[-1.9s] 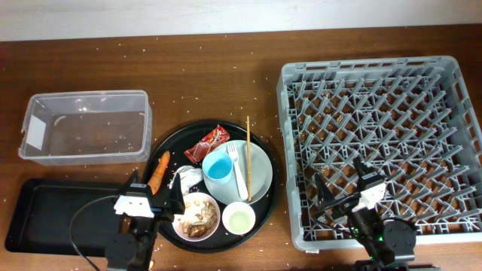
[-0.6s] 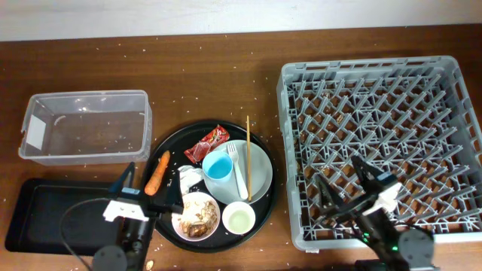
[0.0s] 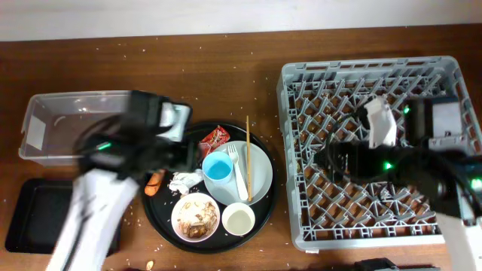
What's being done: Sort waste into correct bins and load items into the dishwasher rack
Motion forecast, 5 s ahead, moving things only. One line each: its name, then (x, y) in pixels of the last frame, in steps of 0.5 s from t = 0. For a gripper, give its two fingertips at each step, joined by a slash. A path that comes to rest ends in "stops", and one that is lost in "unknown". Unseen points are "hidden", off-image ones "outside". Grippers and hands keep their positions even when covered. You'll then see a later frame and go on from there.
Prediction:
blue cup: (218, 167) (222, 141) (246, 142) (333, 148) (414, 197) (403, 193) (403, 193) (403, 193) (403, 193) (403, 193) hidden
white cup: (239, 218) (239, 218) (239, 218) (239, 218) (239, 218) (239, 218) (235, 194) (256, 159) (359, 164) (447, 188) (445, 191)
robot's left gripper: (171, 151)/(196, 153) (209, 144)/(209, 144) (249, 140)/(249, 140) (248, 136)/(253, 146) (248, 136)/(253, 146) (209, 194)/(232, 200) (219, 199)/(219, 199) (250, 138)/(250, 138) (238, 134)/(253, 139) (225, 141)/(247, 144) (143, 166)/(179, 159)
robot's right gripper: (317, 156)/(353, 153) (314, 175)/(353, 178) (253, 166)/(260, 148) (313, 148)/(326, 143) (403, 192)/(428, 213) (382, 166)/(415, 184) (380, 165)/(411, 184) (284, 153)/(291, 134) (353, 135)/(367, 137) (439, 171)/(459, 199) (296, 157)/(320, 152)

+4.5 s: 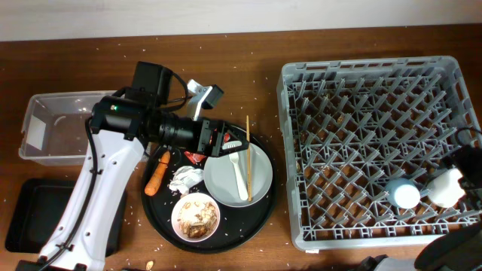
wooden chopstick: (249, 158) (254, 155) (260, 152) (274, 154) (293, 160) (298, 162) stops
white plastic fork: (238, 172) (239, 176) (239, 179) (260, 173) (293, 162) (302, 159) stops
grey plate: (238, 174) (239, 176) (239, 178) (240, 179) (240, 179) (241, 180) (332, 114) (371, 120) (373, 129) stops
red wrapper: (207, 145) (207, 145) (207, 145) (207, 145) (207, 145) (209, 145) (206, 148) (206, 148) (206, 148) (203, 148) (198, 148)
pink bowl: (196, 217) (196, 217) (196, 217) (196, 217) (196, 217) (198, 218) (191, 230) stops
rice and food scraps: (197, 219) (197, 219) (197, 219) (197, 219) (197, 219) (199, 220) (192, 233) stops
robot's left gripper: (225, 141)/(247, 144) (143, 166)/(179, 159) (93, 179)/(134, 158) (93, 179)/(134, 158) (93, 179)/(134, 158) (117, 174)/(153, 160) (115, 171)/(155, 155) (115, 170)/(155, 155) (152, 189)/(181, 186) (197, 152)/(220, 158) (173, 112)/(176, 112)
robot's right gripper: (439, 171)/(459, 199) (296, 157)/(320, 152) (246, 163)/(254, 163) (249, 155)/(269, 148) (304, 134)/(305, 134) (240, 189)/(260, 188) (369, 111)/(370, 111) (402, 85)/(410, 83) (348, 133)/(396, 136) (334, 133)/(380, 136) (339, 144)/(386, 147)

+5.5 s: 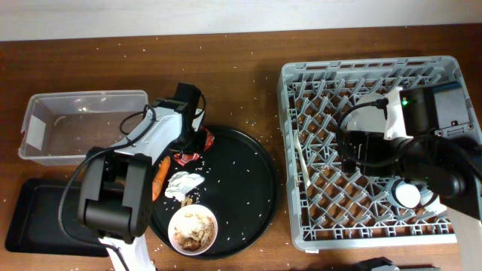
red wrapper: (194, 148) (196, 149) hidden hidden hidden hidden (183, 142) (184, 143) hidden hidden hidden
robot's left gripper: (192, 151)/(192, 151) (198, 142)/(220, 149) (206, 141)/(216, 144) (204, 145)/(204, 145) (184, 157)/(197, 160) (182, 154)/(184, 154) (178, 143)/(189, 145) (179, 148)/(182, 149) (192, 137)/(210, 141) (197, 134)/(200, 135) (185, 122)/(185, 122)

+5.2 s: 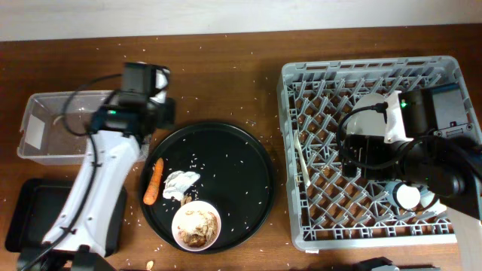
red wrapper: hidden (129, 128) (122, 138) stops
crumpled white napkin: (181, 184) (181, 184) (181, 184) (182, 184) (166, 157) (129, 117) (132, 127) stops
carrot: (154, 182) (154, 182) (154, 182) (154, 182) (154, 182) (154, 182) (157, 182) (142, 194) (111, 214) (100, 222) (105, 218)
robot's left gripper: (157, 107)/(157, 107) (111, 90)/(111, 90) (131, 125)/(158, 125) (169, 193)/(184, 188) (170, 135)/(170, 135) (111, 134)/(140, 123) (145, 182)/(164, 178) (158, 188)/(165, 188) (110, 198)/(116, 193) (131, 196)/(147, 187) (211, 231)/(221, 234)

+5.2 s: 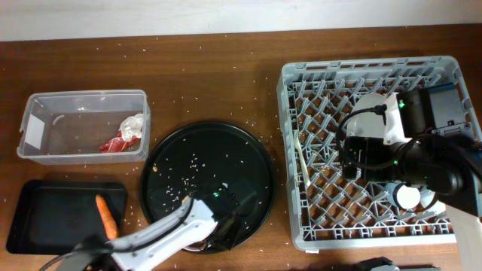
pink bowl: (196, 226) (172, 184) (107, 186) (73, 185) (76, 168) (205, 115) (307, 110) (314, 134) (309, 140) stops
rice and food scraps: hidden (172, 186) (113, 209) (86, 219) (82, 220) stops
robot's left gripper: (213, 236)/(219, 239) (195, 180)/(195, 180) (107, 172)/(107, 172) (68, 179)/(68, 179) (81, 187)/(81, 187) (227, 94)/(227, 94) (328, 123)/(328, 123) (302, 118)/(308, 115) (208, 64)/(207, 56) (102, 150)/(141, 133) (78, 156)/(122, 140)
robot's right gripper: (341, 157)/(388, 160) (341, 158)/(388, 161) (341, 159)/(389, 163) (341, 159)/(389, 163) (341, 160)/(389, 163) (339, 152)/(385, 162) (340, 156)/(386, 167) (340, 156)/(386, 168) (340, 156)/(386, 168) (340, 156)/(386, 168) (350, 145)/(397, 157)

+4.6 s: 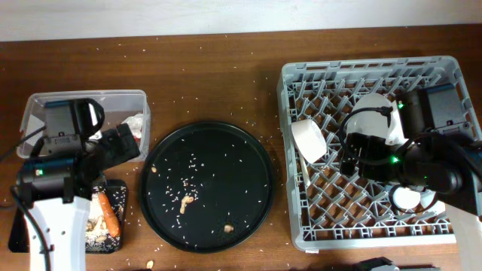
robot's left gripper: (85, 155)/(128, 139) (78, 156)/(122, 140) (77, 156)/(122, 140) (77, 156)/(122, 140) (65, 168)/(115, 150) (102, 177)/(144, 168) (116, 176)/(154, 168) stops
robot's right gripper: (340, 156)/(386, 168) (367, 122)/(416, 137) (344, 163)/(384, 163) (333, 165)/(370, 161) stops

